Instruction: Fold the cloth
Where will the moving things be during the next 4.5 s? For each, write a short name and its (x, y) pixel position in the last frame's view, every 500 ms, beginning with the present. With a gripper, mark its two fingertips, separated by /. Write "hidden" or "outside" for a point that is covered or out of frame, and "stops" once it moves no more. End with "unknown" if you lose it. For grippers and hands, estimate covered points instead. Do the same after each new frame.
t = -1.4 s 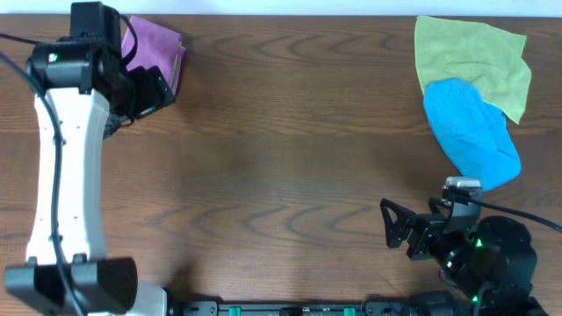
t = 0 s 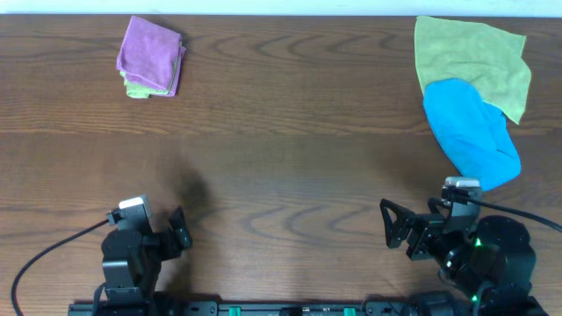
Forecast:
robot's left gripper: (140, 218)/(181, 210) (140, 229)/(183, 226) stops
robot's right gripper: (383, 201)/(427, 200) (383, 201)/(427, 200) (383, 201)/(427, 200) (383, 201)/(427, 200) (389, 206)/(435, 208) (386, 219)/(431, 217) (384, 231)/(429, 224) stops

